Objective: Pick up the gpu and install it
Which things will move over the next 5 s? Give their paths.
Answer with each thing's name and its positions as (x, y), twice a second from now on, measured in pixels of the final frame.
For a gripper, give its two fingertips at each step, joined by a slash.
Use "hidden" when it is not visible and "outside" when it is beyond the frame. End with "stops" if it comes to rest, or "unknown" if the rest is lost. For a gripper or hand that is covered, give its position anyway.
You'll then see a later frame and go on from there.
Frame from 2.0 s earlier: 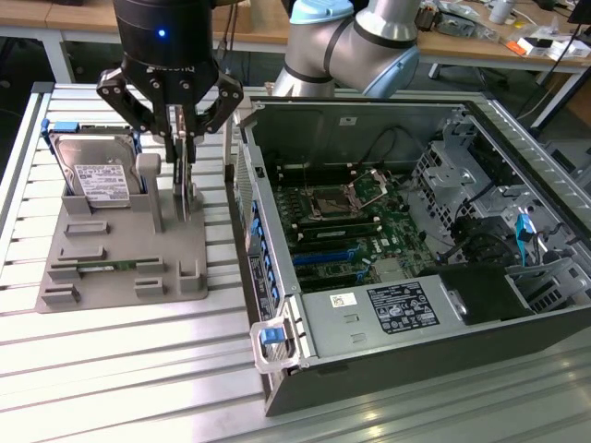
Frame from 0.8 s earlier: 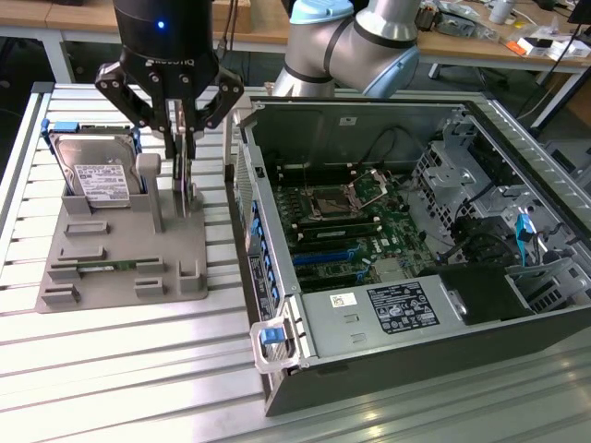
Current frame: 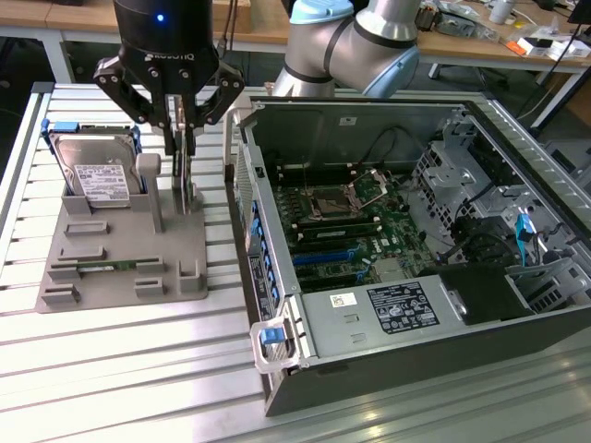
gripper: (189, 151)/(173, 151) (189, 149)/(173, 149) (189, 147)/(173, 147) (189, 146)/(173, 146) (188, 145)/(173, 145) (188, 145)/(173, 145) (188, 143)/(173, 143) stops

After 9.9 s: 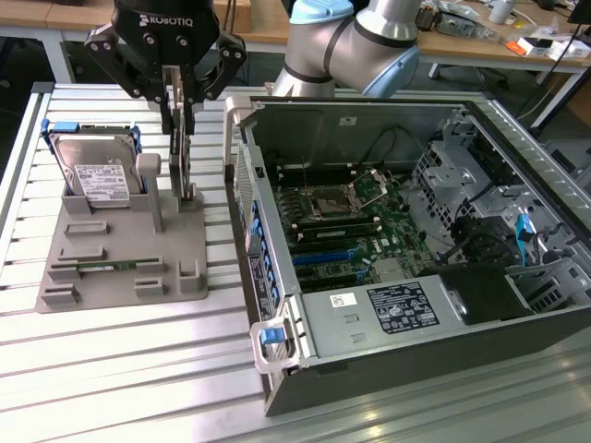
graphics card: (179, 134) (179, 132) (178, 129) (178, 125) (178, 121) (177, 118) (178, 116) (179, 114) (180, 111) (181, 110) (188, 110)
gripper: (187, 130)/(171, 129) (187, 128)/(171, 127) (187, 125)/(171, 125) (187, 122)/(171, 121) (187, 118)/(170, 118) (186, 114)/(170, 114) (186, 110)/(169, 110) (186, 108)/(169, 107) (188, 108)/(171, 107) (192, 108)/(176, 107) (198, 108)/(181, 107)

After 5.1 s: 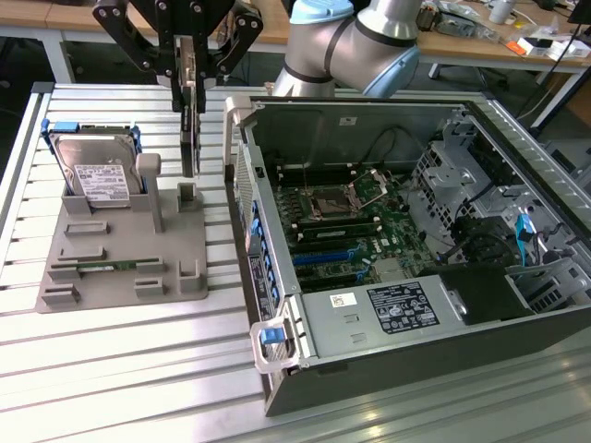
graphics card: (189, 110) (194, 110) (198, 110) (200, 110) (205, 110) (208, 110) (211, 110) (214, 110) (218, 110) (221, 110) (224, 110)
gripper: (198, 108)/(182, 107) (203, 108)/(186, 107) (207, 108)/(191, 107) (210, 108)/(193, 107) (214, 108)/(197, 107) (218, 108)/(201, 107) (220, 108)/(204, 107) (223, 108)/(207, 107) (226, 108)/(210, 107) (229, 108)/(213, 107) (232, 108)/(216, 107)

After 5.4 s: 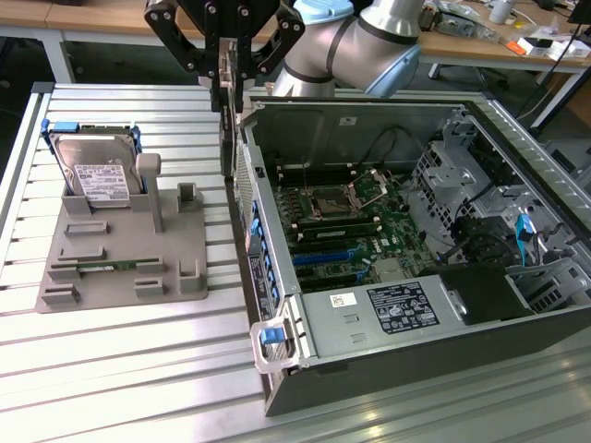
graphics card: (226, 110) (230, 110) (234, 110) (236, 110) (239, 110) (242, 110) (244, 110) (247, 110) (250, 110) (252, 110) (256, 110)
gripper: (236, 108)/(220, 107) (239, 108)/(223, 107) (242, 108)/(226, 107) (245, 108)/(230, 107) (248, 108)/(232, 107) (250, 108)/(235, 107) (252, 108)/(237, 107) (256, 108)/(240, 107) (258, 107)/(242, 107) (260, 107)/(245, 107) (264, 107)/(249, 107)

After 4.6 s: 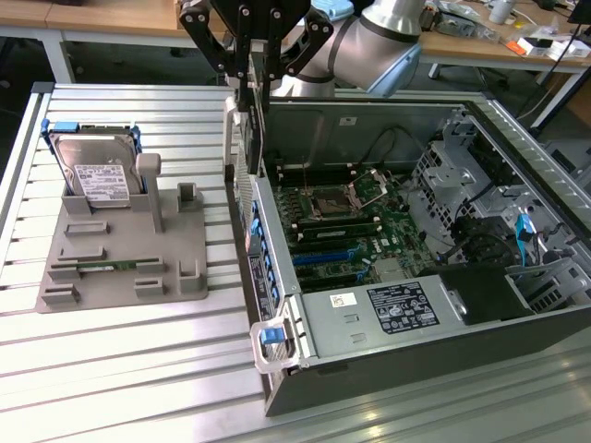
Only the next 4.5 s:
graphics card: (253, 110) (257, 110) (260, 111) (263, 111) (267, 112) (271, 112) (275, 112) (279, 112) stops
gripper: (261, 107)/(245, 107) (265, 107)/(249, 107) (268, 107)/(253, 107) (271, 107)/(256, 107) (275, 107)/(260, 107) (278, 107)/(263, 107) (282, 107)/(267, 107) (286, 107)/(271, 107) (289, 107)/(274, 107) (292, 107)/(278, 107)

